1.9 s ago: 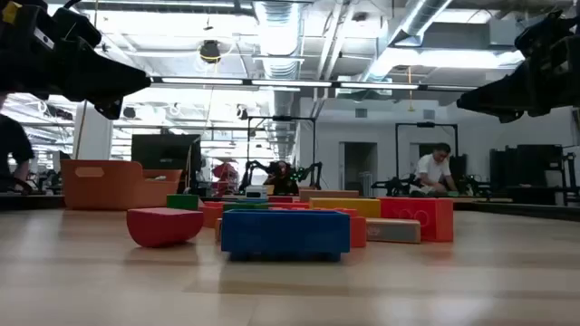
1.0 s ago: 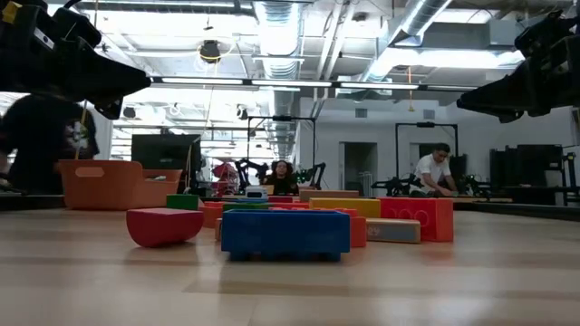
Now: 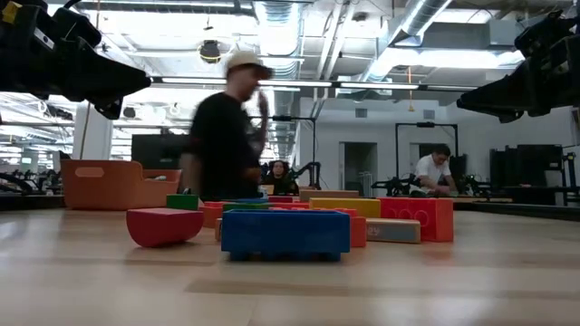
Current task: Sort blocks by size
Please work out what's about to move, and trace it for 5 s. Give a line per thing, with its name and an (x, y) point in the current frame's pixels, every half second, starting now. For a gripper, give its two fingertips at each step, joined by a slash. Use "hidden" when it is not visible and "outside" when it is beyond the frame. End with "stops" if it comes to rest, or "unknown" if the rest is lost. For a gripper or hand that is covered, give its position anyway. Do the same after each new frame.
small dark blue block: (236, 199) (236, 199) (236, 199) (236, 199) (236, 199) (236, 199) (236, 199) (236, 199) (236, 199) (228, 187) (185, 143)
robot's left gripper: (147, 94)/(144, 90) (147, 94)/(144, 90) (148, 94)/(145, 90) (152, 95)/(151, 91) (193, 118)/(193, 117) (240, 158)/(242, 157) (263, 186)/(265, 189) (252, 199)/(255, 202) (248, 206)/(250, 209) (243, 189)/(243, 190) (160, 147)/(161, 149)
robot's right gripper: (461, 102)/(457, 106) (461, 102)/(457, 106) (460, 102)/(456, 106) (452, 95)/(451, 103) (442, 57)/(439, 69) (420, 89)/(417, 108) (390, 100)/(389, 116) (381, 103)/(380, 118) (381, 101)/(380, 116) (380, 101)/(380, 116) (381, 109)/(381, 123)

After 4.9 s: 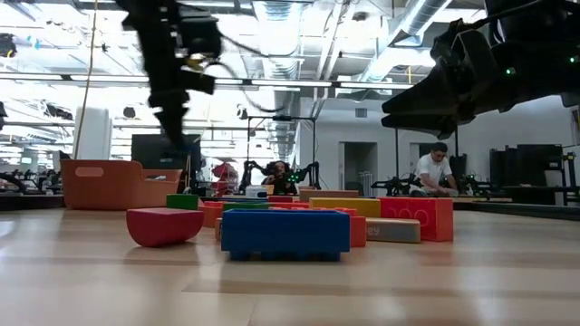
blue rectangular block: (249, 205) (249, 205) (249, 205) (249, 205) (240, 193) (225, 173) (213, 157) hidden hidden hidden hidden
robot's left gripper: (177, 145)/(177, 147) (121, 171)/(123, 176) (192, 152)/(188, 154) (235, 179)/(220, 185) (245, 206)/(228, 212) (234, 214)/(225, 217) (182, 158)/(179, 161) (119, 175)/(119, 179) (182, 157)/(182, 157) (203, 152)/(187, 151) (197, 197)/(178, 202)

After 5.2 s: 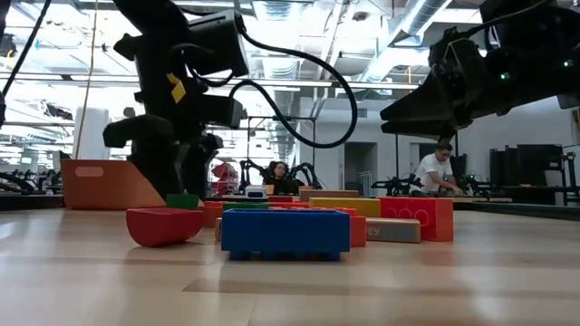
small red block: (203, 205) (203, 205) (203, 205) (229, 196) (255, 187) (275, 180) hidden hidden hidden hidden hidden
robot's left gripper: (200, 207)/(181, 213) (204, 207)/(190, 213) (208, 206)/(200, 210) (265, 182)/(262, 188) (267, 179)/(267, 183) (272, 174)/(273, 177) (251, 195)/(250, 198) (196, 179)/(195, 184) (151, 143)/(153, 147) (106, 147)/(121, 149) (95, 167)/(112, 172)
robot's right gripper: (380, 116)/(382, 129) (380, 117)/(382, 130) (375, 107)/(377, 123) (343, 99)/(350, 106) (350, 84)/(354, 88) (358, 88)/(364, 89) (345, 111)/(352, 112) (345, 111)/(350, 113) (341, 98)/(342, 102) (343, 73)/(340, 82) (343, 60)/(339, 69)

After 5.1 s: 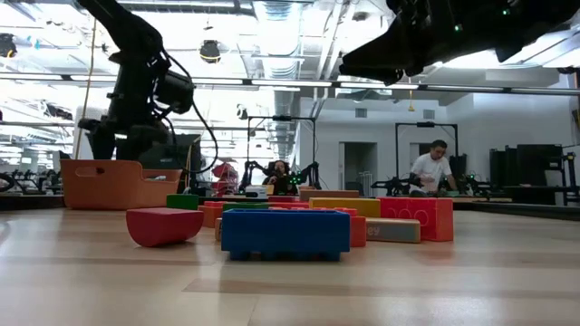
blue rectangular block: hidden hidden hidden hidden hidden (203, 137) (228, 197) (216, 202) (216, 202) (216, 202) (258, 158)
robot's left gripper: (98, 172)/(114, 177) (98, 189)/(116, 193) (104, 196)/(119, 200) (114, 201)/(120, 202) (133, 165)/(137, 164) (198, 152)/(199, 149) (217, 174)/(214, 174) (224, 176)/(220, 181) (225, 186)/(221, 196) (219, 204)/(216, 210) (271, 153)/(270, 155)
robot's right gripper: (343, 60)/(339, 69) (342, 56)/(338, 66) (342, 56)/(338, 66) (342, 56)/(338, 66) (342, 57)/(338, 67) (317, 110)/(317, 116) (307, 129)/(310, 132) (306, 134)/(309, 137) (307, 136)/(310, 139) (306, 135)/(310, 138) (307, 124)/(314, 134)

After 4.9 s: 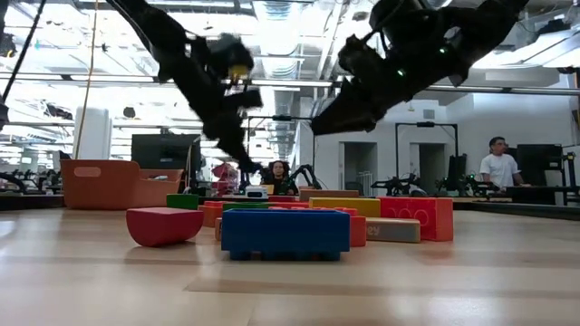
blue rectangular block: (251, 168) (288, 121) (302, 98) (329, 103) (356, 108) hidden hidden hidden hidden hidden hidden
robot's left gripper: (255, 167)/(255, 169) (289, 119)/(289, 127) (302, 95)/(303, 104) (309, 91)/(310, 99) (305, 88)/(307, 104) (276, 122)/(271, 137) (264, 129)/(259, 143) (235, 100)/(228, 107) (215, 113)/(207, 119) (202, 120)/(193, 127) (199, 122)/(189, 130)
robot's right gripper: (309, 126)/(313, 133) (298, 103)/(310, 121) (293, 86)/(304, 105) (296, 89)/(301, 99) (330, 107)/(334, 115) (569, 8)/(555, 41) outside outside outside outside outside

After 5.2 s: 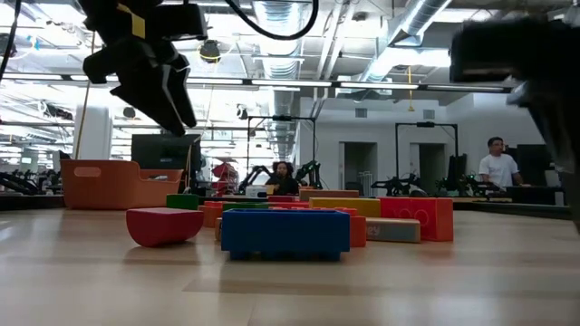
red rectangular block: hidden hidden hidden (325, 45) (288, 31) (283, 20) (274, 21) (246, 65) (218, 109) (181, 124) hidden
robot's left gripper: (194, 124)/(183, 133) (190, 126)/(179, 135) (228, 87)/(219, 93) (260, 39)/(258, 39) (275, 9)/(276, 4) (277, 2)/outside outside (279, 7)/(281, 5) (227, 96)/(229, 98) (171, 121)/(175, 124) (139, 147)/(147, 152)
robot's right gripper: outside outside (427, 80)/(403, 78) (305, 33)/(307, 35) (275, 30)/(280, 33) (269, 18)/(275, 21) (267, 14)/(274, 19) (284, 30)/(291, 32) (356, 132)/(362, 127) (365, 114)/(372, 116) (357, 104)/(365, 107)

